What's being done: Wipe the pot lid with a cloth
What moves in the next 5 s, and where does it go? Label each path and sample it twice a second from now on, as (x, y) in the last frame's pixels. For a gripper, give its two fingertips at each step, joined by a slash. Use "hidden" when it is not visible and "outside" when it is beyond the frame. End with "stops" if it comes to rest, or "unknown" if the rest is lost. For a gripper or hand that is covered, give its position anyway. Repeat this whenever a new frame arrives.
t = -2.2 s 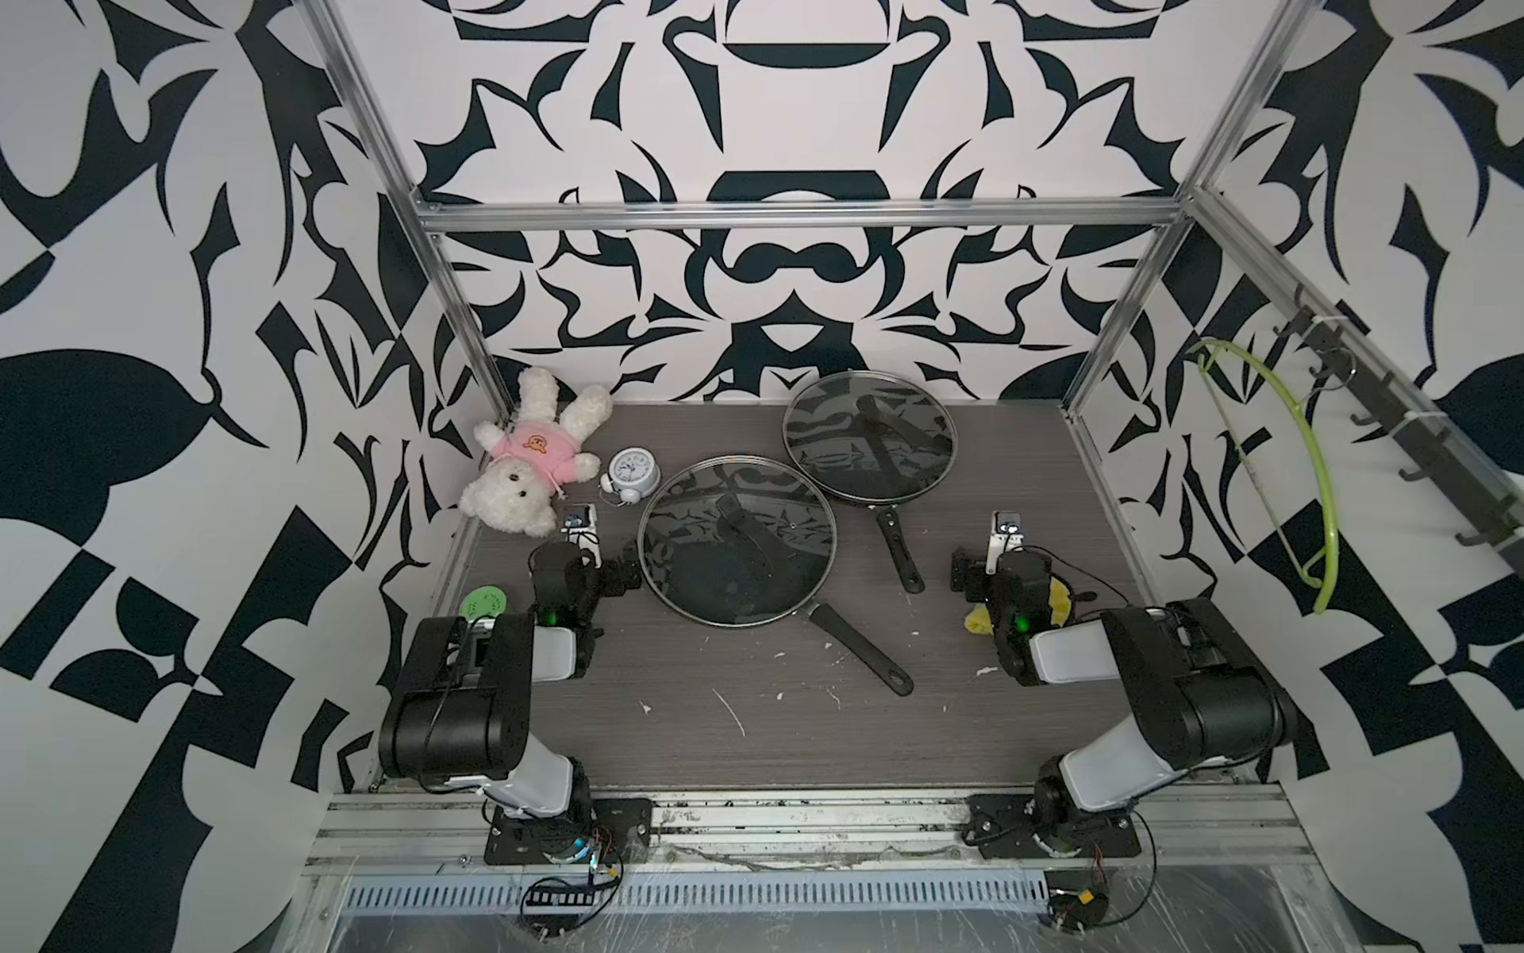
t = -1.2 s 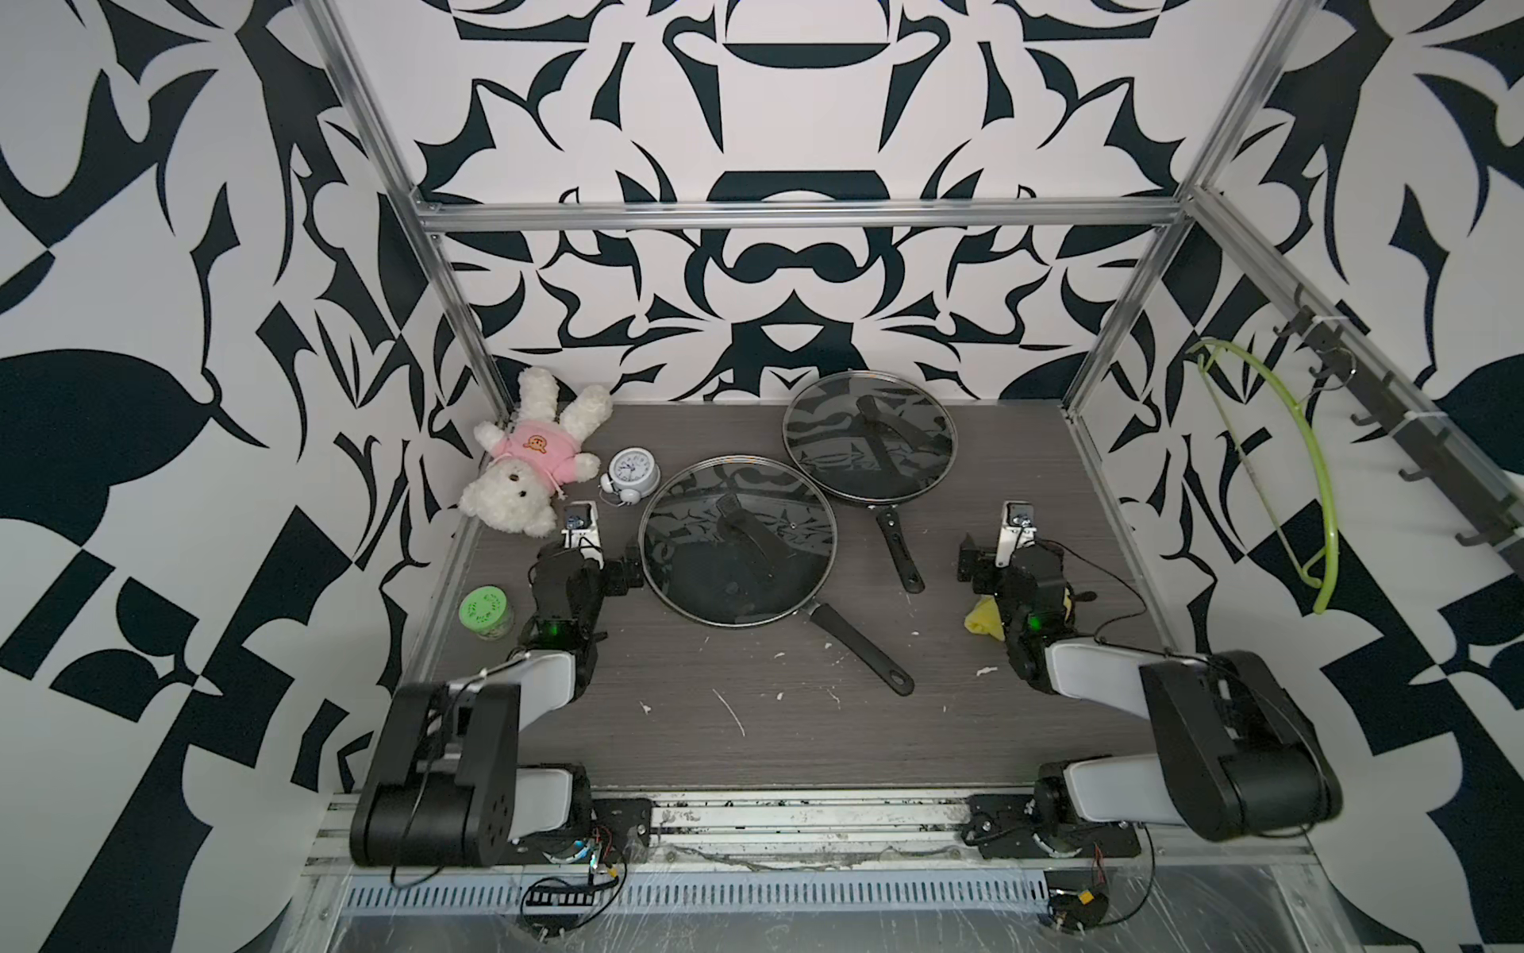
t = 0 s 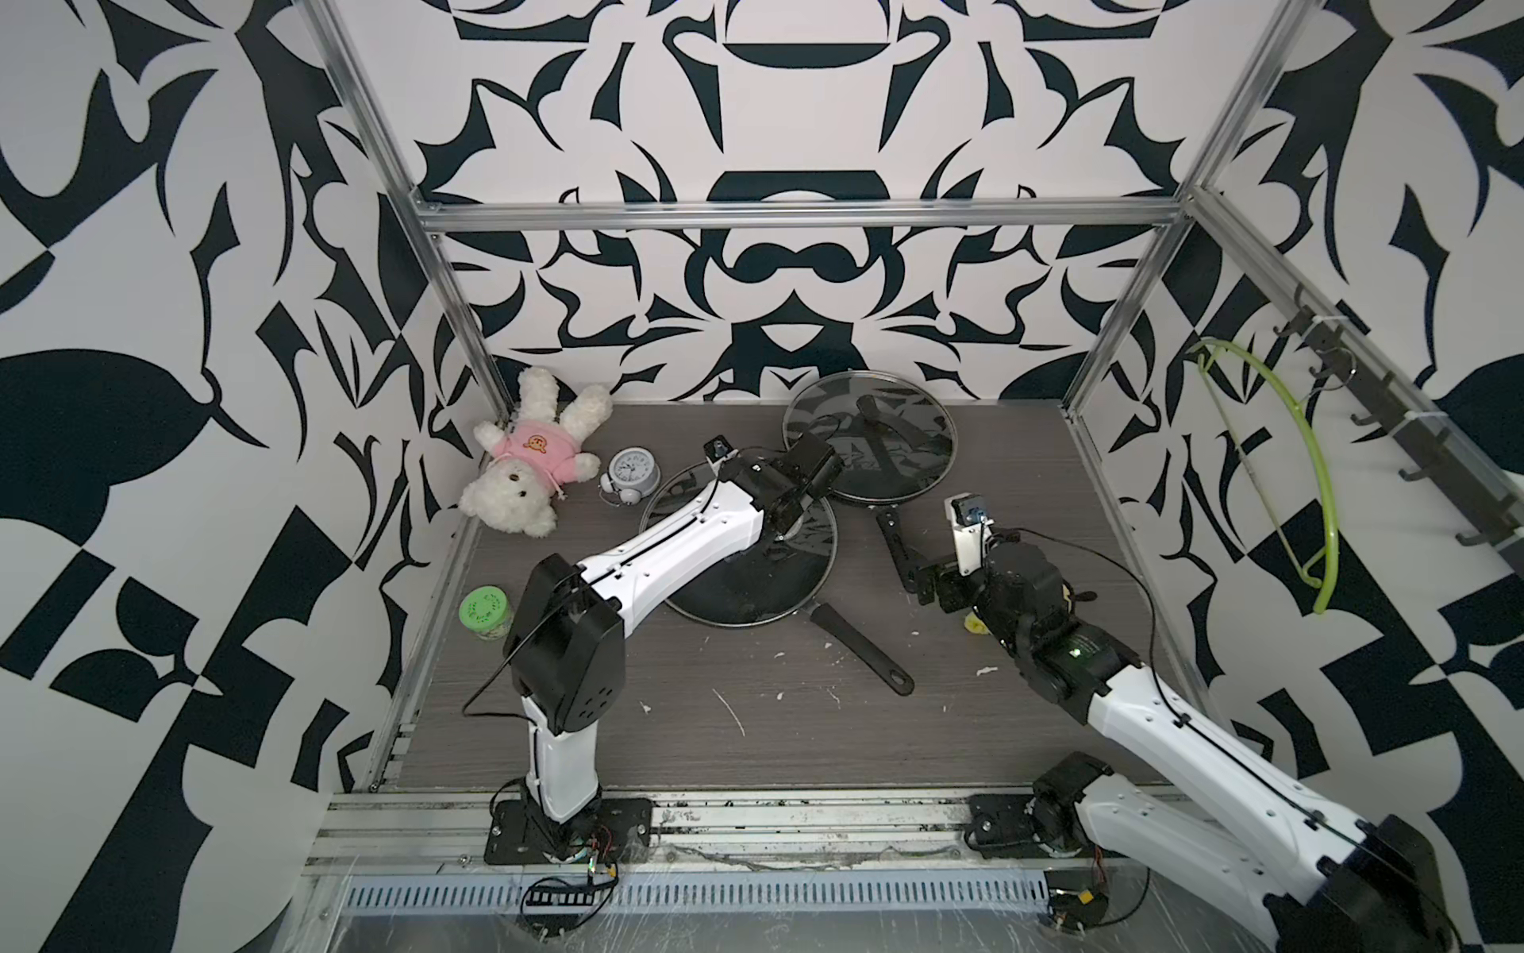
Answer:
large glass pot lid: (736, 541) (736, 541) (738, 539) (740, 537) (741, 523) (741, 500) (766, 481) (767, 465) (781, 449) (800, 440) (799, 430)
yellow cloth: (1019, 615) (1019, 615) (1019, 615) (1019, 615) (1019, 616) (1019, 619) (1015, 619) (1021, 599) (1018, 559) (913, 515) (822, 507)
left gripper: (819, 443)/(838, 467) (817, 429)/(836, 457) (810, 421)/(829, 451) (803, 413)/(822, 446) (769, 436)/(783, 464) (717, 479)/(721, 498) (735, 465)/(740, 484) (734, 455)/(739, 474) (743, 447)/(748, 466) (760, 439)/(764, 458) (760, 430)/(765, 449)
right gripper: (914, 565)/(924, 596) (917, 567)/(926, 598) (915, 565)/(923, 596) (913, 563)/(920, 594) (940, 567)/(952, 597) (986, 574)/(1007, 603) (988, 589)/(1014, 615) (1003, 589)/(1021, 607) (1008, 560)/(1013, 581) (913, 514)/(914, 542) (817, 503)/(822, 530)

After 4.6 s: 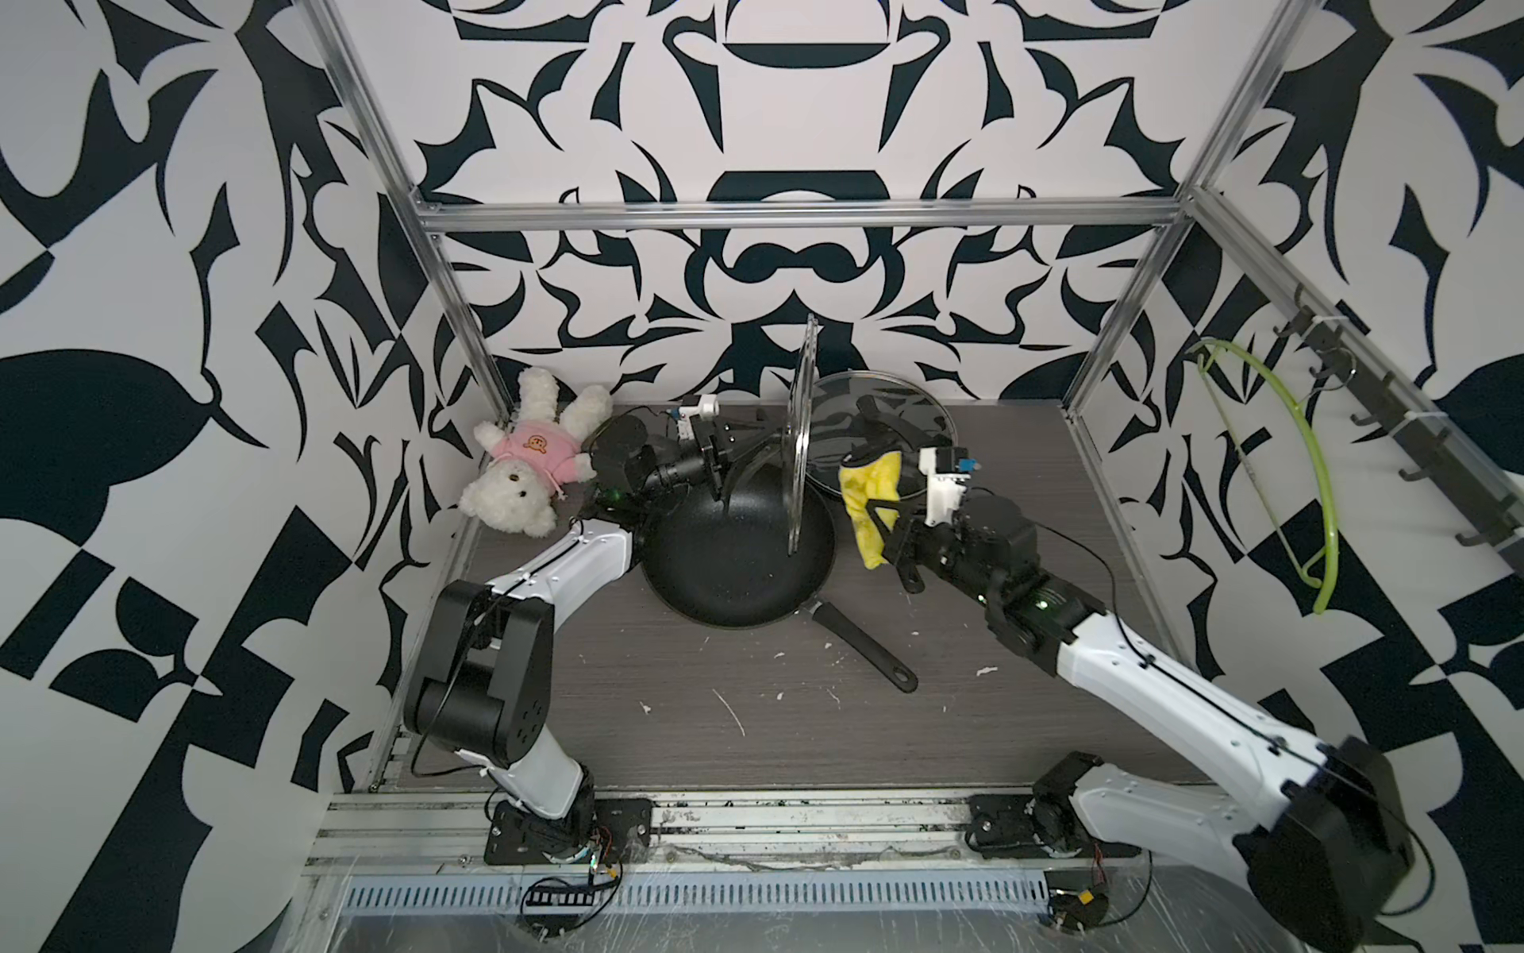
large glass pot lid: (803, 436) (798, 429) (798, 422) (804, 425) (810, 428) (815, 430) (821, 416) (826, 405) stops
yellow cloth: (872, 507) (810, 507) (803, 500) (815, 438) (828, 375) (828, 385) (834, 436) (833, 474) (825, 462) (827, 417) (849, 358)
left gripper: (762, 436)/(767, 455) (760, 429)/(764, 448) (760, 419)/(764, 438) (766, 423)/(769, 442) (771, 427)/(774, 446) (775, 429)/(778, 448) (781, 415)/(783, 434) (786, 403)/(788, 422) stops
right gripper: (874, 505)/(879, 534) (803, 503)/(807, 529) (795, 496)/(803, 522) (810, 437)/(814, 461) (825, 378)/(826, 401) (831, 385)/(831, 406) (831, 432)/(833, 454) (824, 469)/(829, 491) (815, 451)/(818, 473) (818, 407)/(821, 428) (843, 355)/(844, 374)

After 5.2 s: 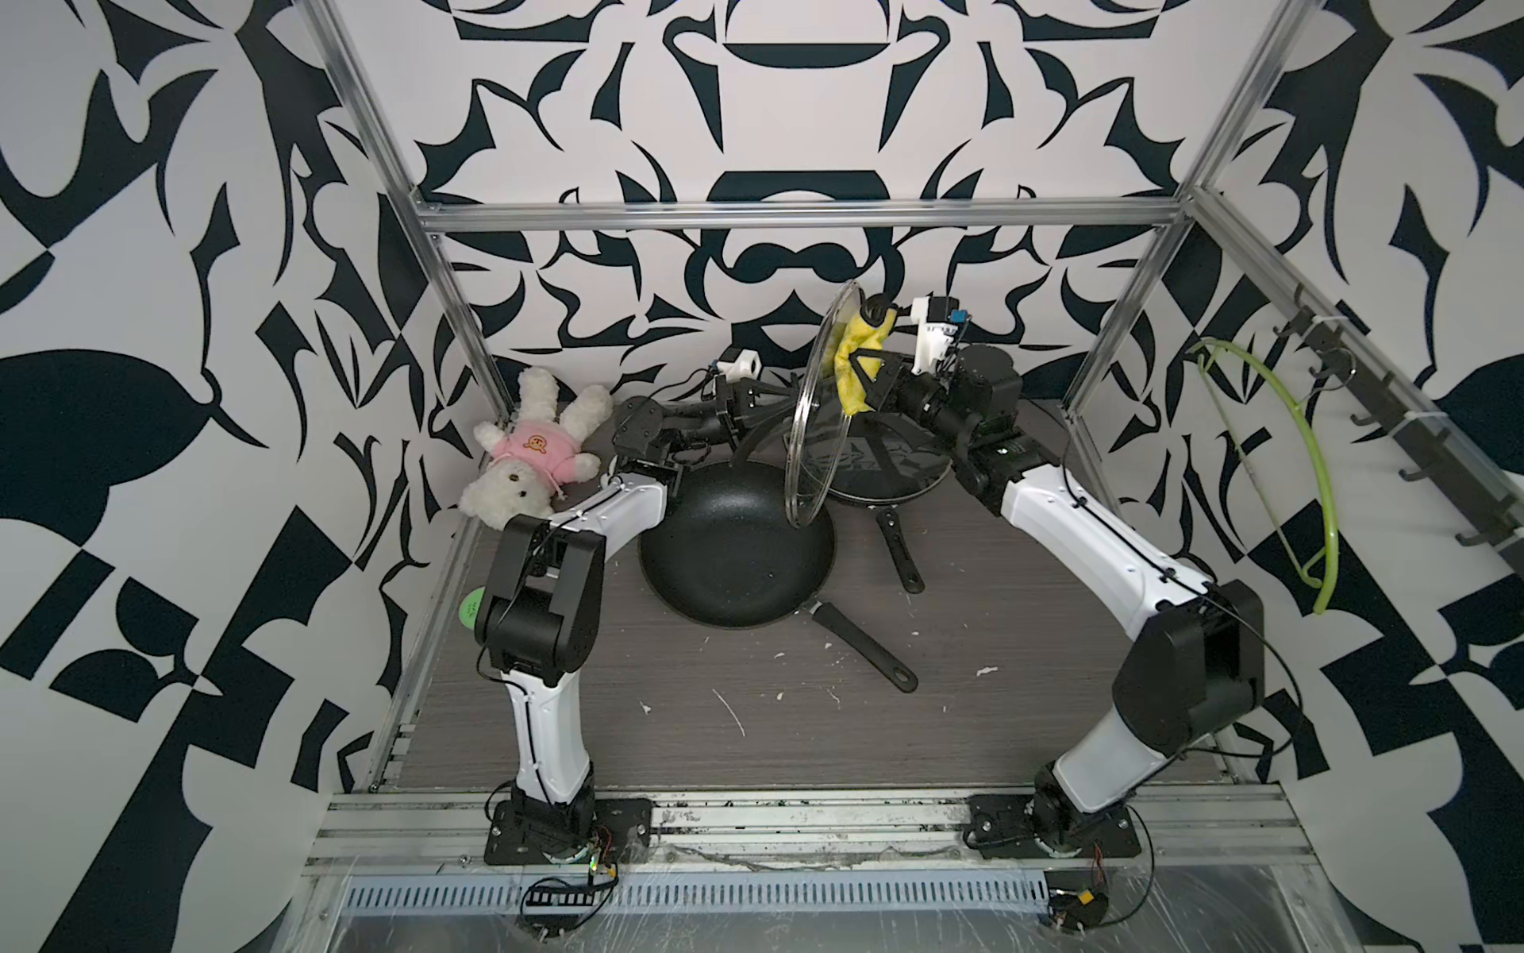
yellow cloth: (862, 355) (854, 413) (839, 464) (832, 442) (846, 368) (872, 348) (864, 386) (855, 455) (831, 476) (829, 428) (847, 364)
right gripper: (857, 353)/(857, 372) (847, 408)/(849, 428) (831, 458)/(834, 478) (823, 435)/(827, 456) (838, 363)/(839, 382) (862, 343)/(862, 362) (857, 381)/(857, 400) (848, 450)/(850, 469) (825, 470)/(828, 489) (822, 421)/(824, 441) (840, 363)/(840, 382)

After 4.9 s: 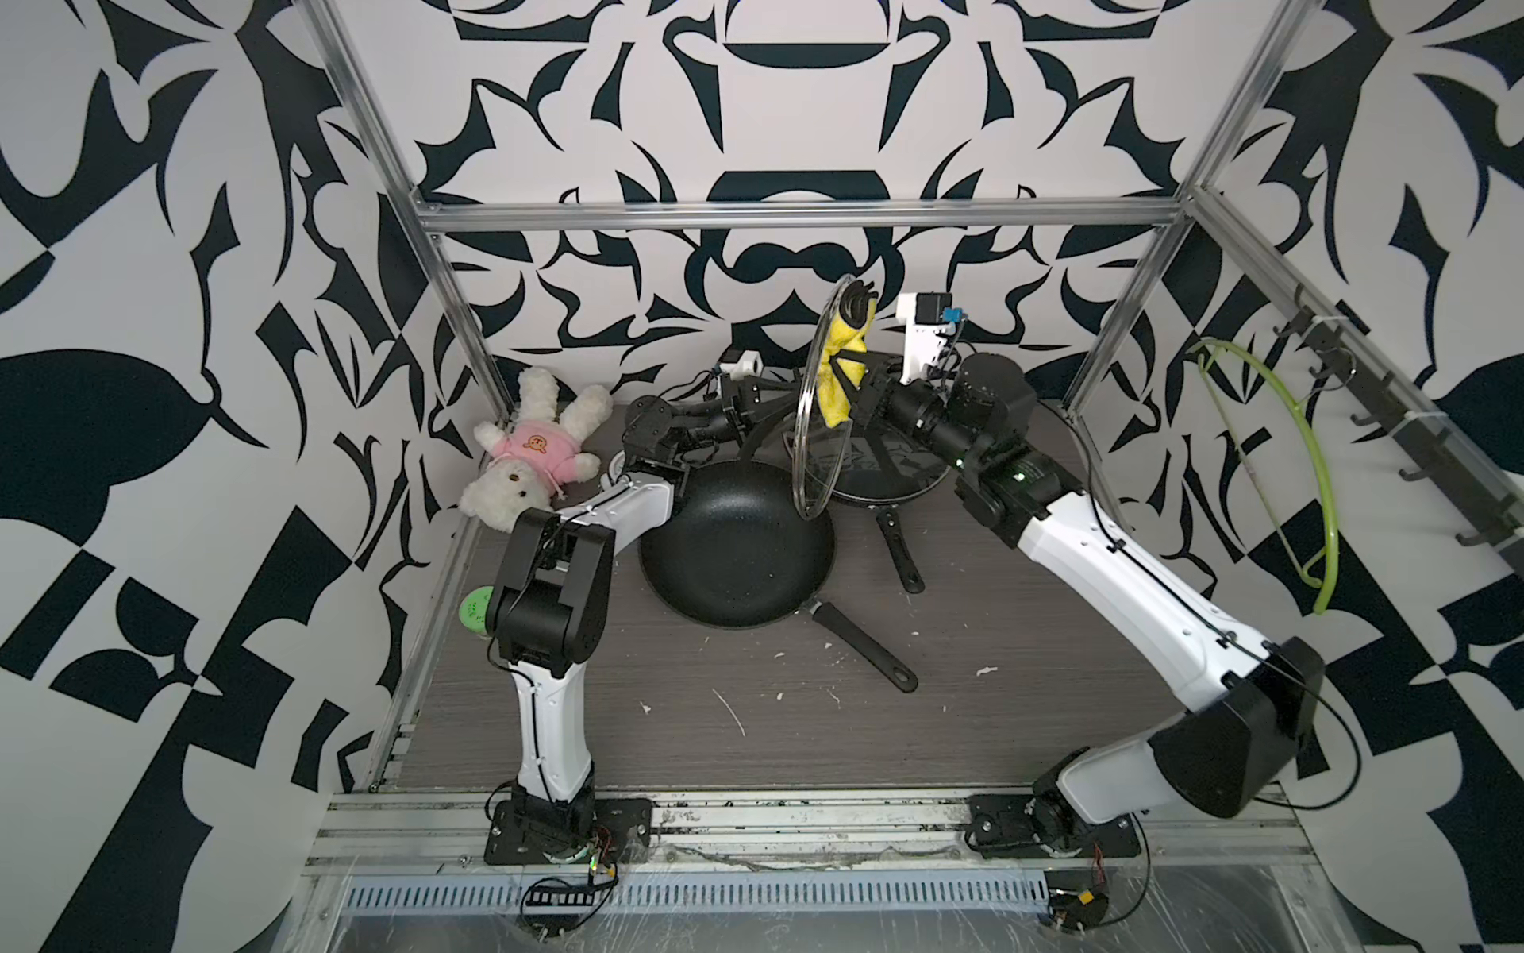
large glass pot lid: (826, 398) (830, 400) (833, 396) (833, 383) (833, 369) (811, 381) (834, 403) (840, 416) (860, 431) (888, 454) (915, 477)
yellow cloth: (843, 355) (858, 389) (857, 445) (889, 454) (929, 453) (949, 471) (917, 449) (888, 450) (883, 429) (870, 393) (821, 382)
left gripper: (791, 395)/(793, 415) (794, 395)/(796, 415) (797, 394)/(800, 413) (795, 386)/(799, 406) (793, 379)/(798, 398) (775, 388)/(782, 405) (798, 411)/(808, 427) (809, 421)/(823, 436) (826, 441)/(841, 453) (856, 458)/(867, 473) (885, 480)/(891, 496)
right gripper: (836, 355)/(836, 374) (851, 386)/(851, 405) (850, 441)/(851, 460) (882, 450)/(882, 470) (922, 450)/(919, 472) (942, 468)/(939, 488) (912, 447)/(909, 466) (885, 450)/(885, 469) (883, 431)/(881, 450) (874, 397)/(868, 415) (824, 387)/(819, 403)

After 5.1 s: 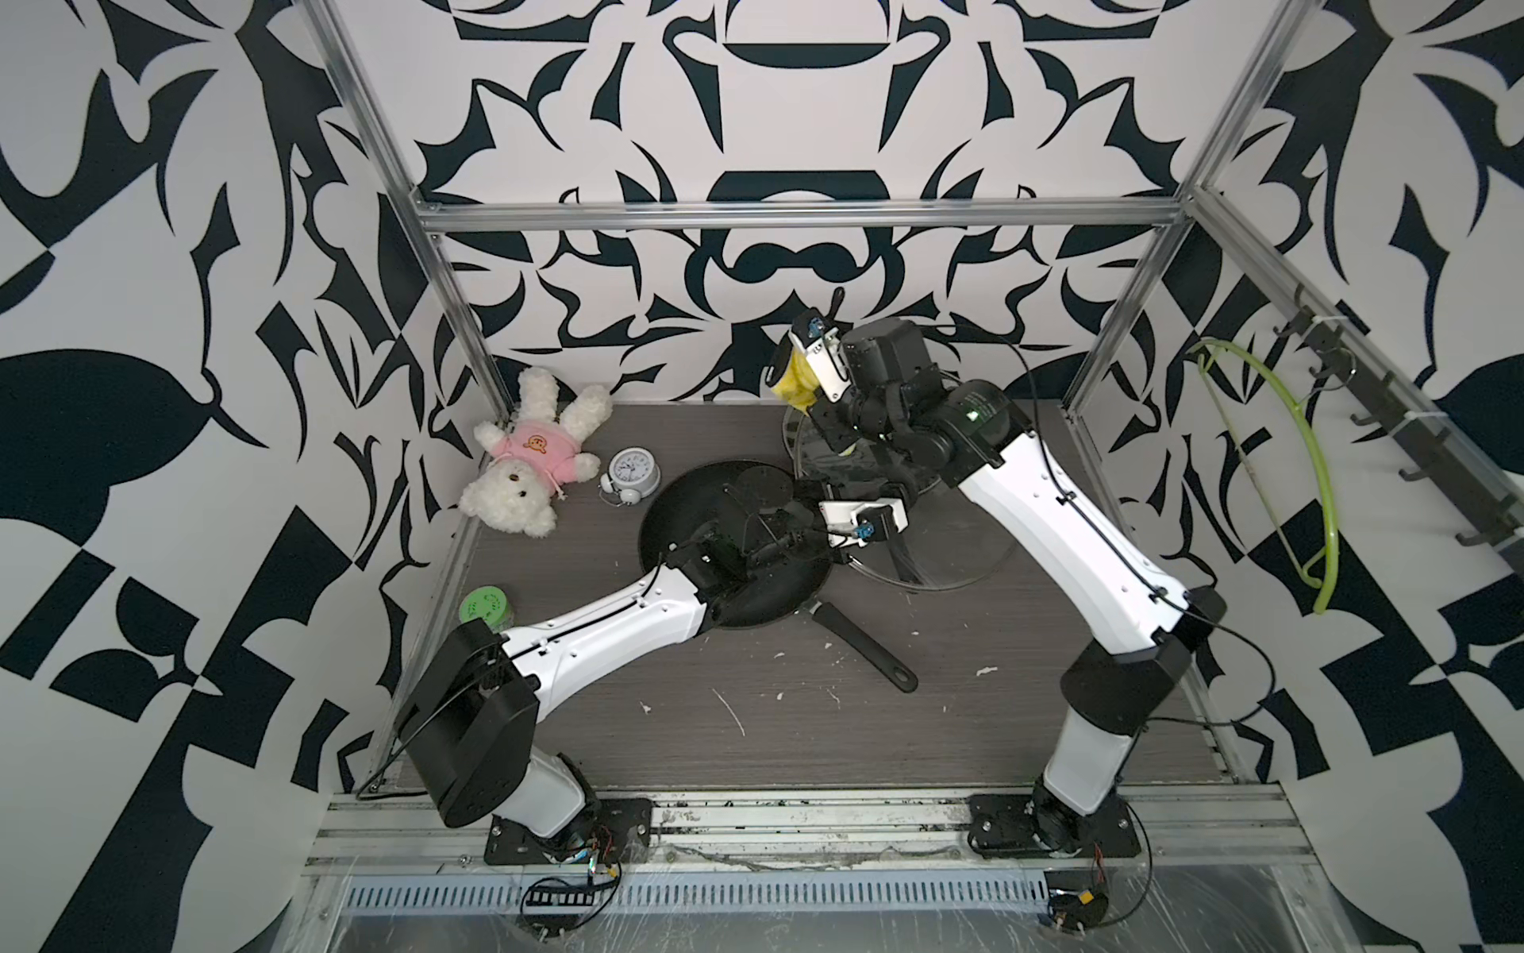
large glass pot lid: (922, 484) (924, 488) (888, 451) (871, 419) (871, 399) (879, 413) (891, 428) (895, 439) (888, 440) (869, 417) (874, 397)
yellow cloth: (805, 381) (800, 386) (903, 386) (902, 448) (898, 467) (930, 416) (879, 357) (842, 355) (852, 374) (910, 421) (894, 464)
left gripper: (893, 486)/(898, 503) (895, 491)/(900, 507) (858, 457)/(869, 472) (838, 430)/(852, 444) (836, 415)/(850, 429) (845, 427)/(860, 442) (857, 443)/(868, 459) (863, 451)/(872, 467) (857, 451)/(867, 467) (837, 432)/(851, 446) (838, 415)/(853, 429)
right gripper: (807, 386)/(803, 403) (803, 391)/(798, 407) (906, 393)/(899, 412) (903, 451)/(898, 470) (896, 468)/(892, 487) (926, 426)/(919, 445) (880, 369)/(873, 388) (846, 365)/(839, 384) (856, 380)/(849, 400) (910, 424)/(903, 443) (894, 466)/(888, 485)

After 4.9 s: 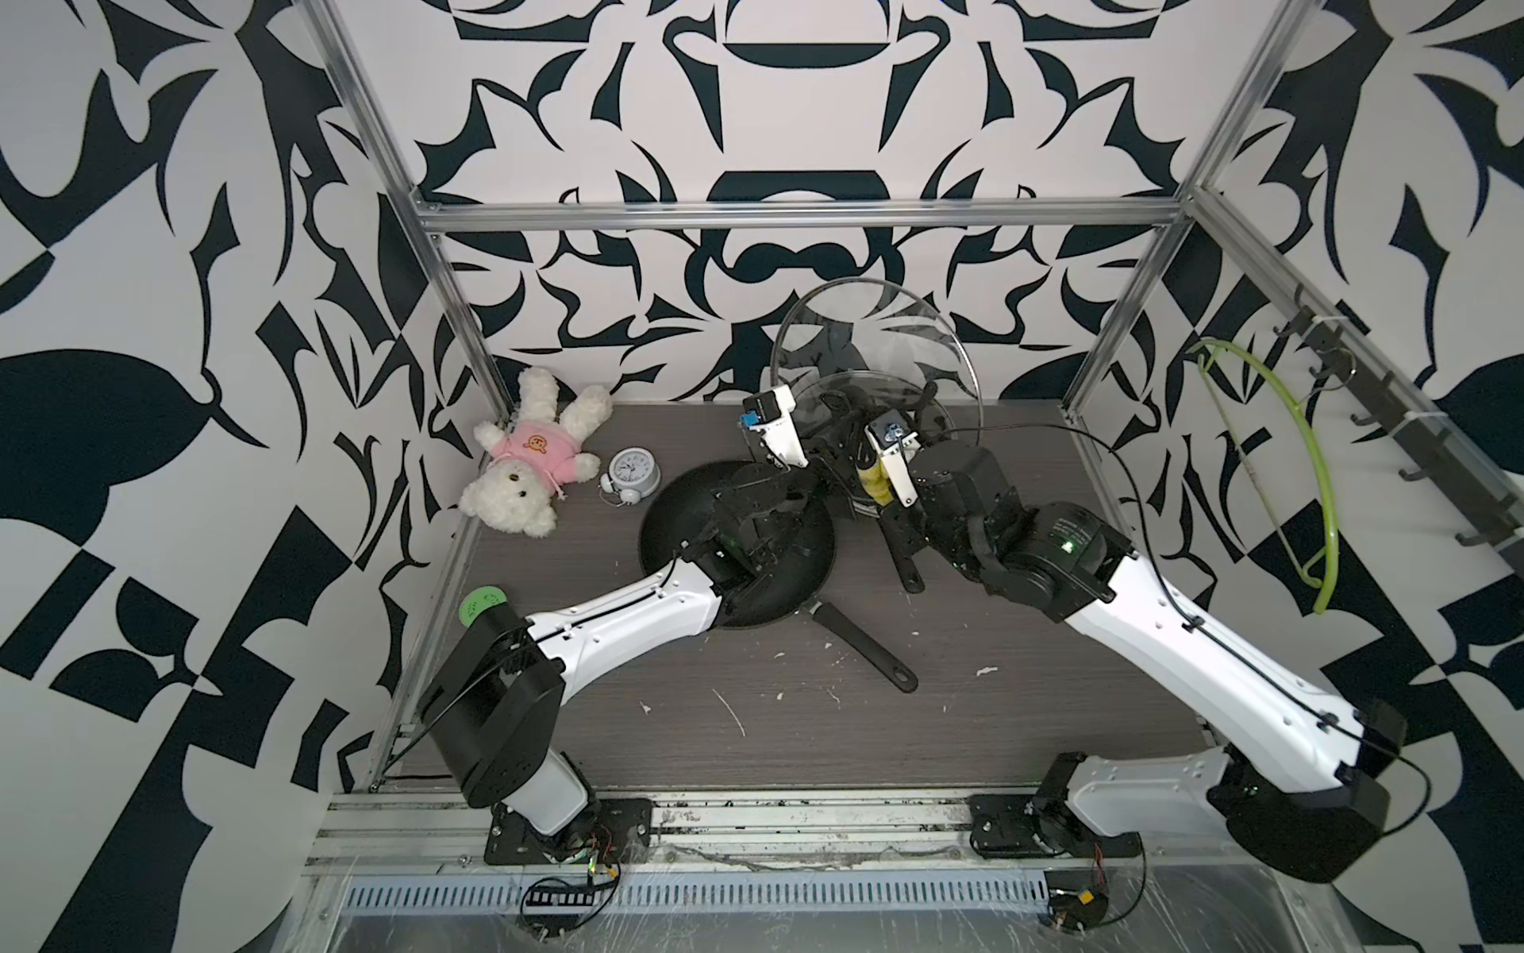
large glass pot lid: (874, 398) (878, 400) (893, 431) (890, 448) (861, 448) (817, 467) (779, 474) (770, 480) (756, 485) (745, 503) (738, 536)
yellow cloth: (886, 472) (920, 425) (906, 359) (849, 359) (917, 376) (988, 450) (980, 539) (963, 594) stops
left gripper: (838, 415)/(853, 429) (842, 420)/(856, 434) (858, 444)/(870, 458) (857, 455)/(867, 472) (832, 457)/(846, 472) (790, 471)/(808, 481) (758, 476)/(777, 484) (751, 482)/(770, 487) (737, 485)/(756, 490) (726, 503)/(745, 508) (721, 531)/(741, 536)
right gripper: (886, 472)/(881, 491) (918, 433)/(911, 452) (905, 372)/(898, 391) (854, 369)/(847, 388) (920, 390)/(913, 409) (987, 463)/(980, 482) (975, 536)/(972, 557) (952, 581)/(953, 600) (938, 558)/(958, 583) (933, 527)/(962, 535) (867, 538)/(900, 555)

